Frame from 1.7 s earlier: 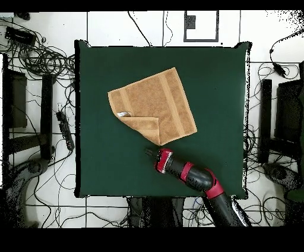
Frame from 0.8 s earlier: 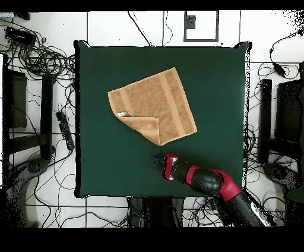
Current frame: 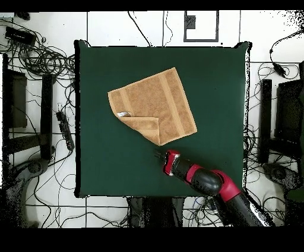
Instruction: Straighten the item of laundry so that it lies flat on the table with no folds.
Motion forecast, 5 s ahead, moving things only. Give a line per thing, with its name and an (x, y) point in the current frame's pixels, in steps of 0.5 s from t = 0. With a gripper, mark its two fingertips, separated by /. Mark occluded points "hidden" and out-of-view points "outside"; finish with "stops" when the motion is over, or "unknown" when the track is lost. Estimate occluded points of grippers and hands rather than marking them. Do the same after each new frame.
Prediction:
gripper: (154, 154)/(154, 154) (155, 148)/(155, 148) (157, 140)/(157, 140) (159, 138)/(159, 138) (158, 138)/(158, 138) (158, 135)/(158, 135) stops

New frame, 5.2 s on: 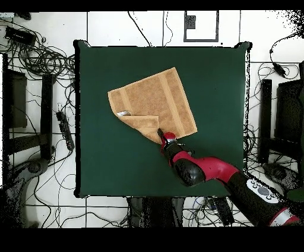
gripper: (158, 133)/(158, 133) (158, 133)/(158, 133) (158, 133)/(158, 133) (160, 133)/(160, 133) (161, 137)/(161, 137) (160, 137)/(160, 137) (160, 137)/(160, 137) (157, 143)/(157, 143) (154, 151)/(154, 151) (154, 151)/(154, 151) (152, 150)/(152, 150)

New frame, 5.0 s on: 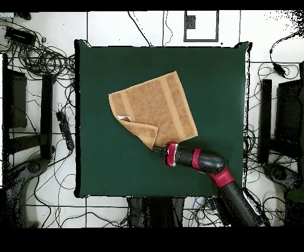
gripper: (152, 150)/(152, 150) (150, 150)/(150, 150) (151, 149)/(151, 149) (146, 159)/(146, 159) (143, 161)/(143, 161) (145, 151)/(145, 151) (154, 141)/(154, 141) (157, 138)/(157, 138) (155, 141)/(155, 141) stops

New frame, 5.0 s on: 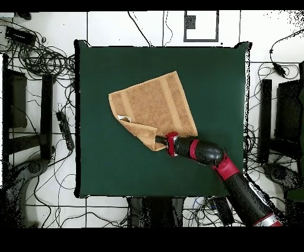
gripper: (155, 141)/(155, 141) (157, 139)/(157, 139) (156, 142)/(156, 142) (150, 146)/(150, 146) (150, 146)/(150, 146) (150, 146)/(150, 146) (152, 146)/(152, 146) (160, 144)/(160, 144) (164, 152)/(164, 152) (159, 150)/(159, 150) (155, 134)/(155, 134)

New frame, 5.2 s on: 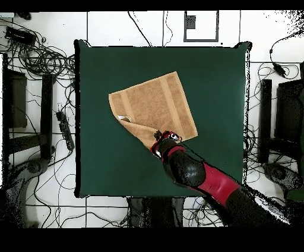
gripper: (157, 138)/(157, 138) (162, 135)/(162, 135) (161, 130)/(161, 130) (157, 122)/(157, 122) (141, 126)/(141, 126) (135, 132)/(135, 132) (132, 128)/(132, 128) (134, 129)/(134, 129) (143, 133)/(143, 133) (151, 133)/(151, 133) (151, 139)/(158, 133)

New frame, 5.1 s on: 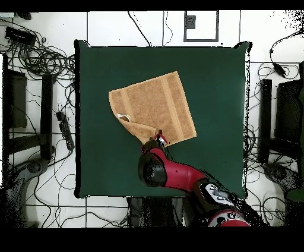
gripper: (153, 137)/(157, 134) (151, 140)/(158, 135) (151, 141)/(158, 135) (148, 141)/(155, 136) (146, 141)/(153, 136) (146, 141)/(152, 136) (146, 141)/(152, 135) (146, 140)/(149, 138) (147, 139)/(147, 139) (146, 138)/(146, 138) (137, 142)/(137, 142)

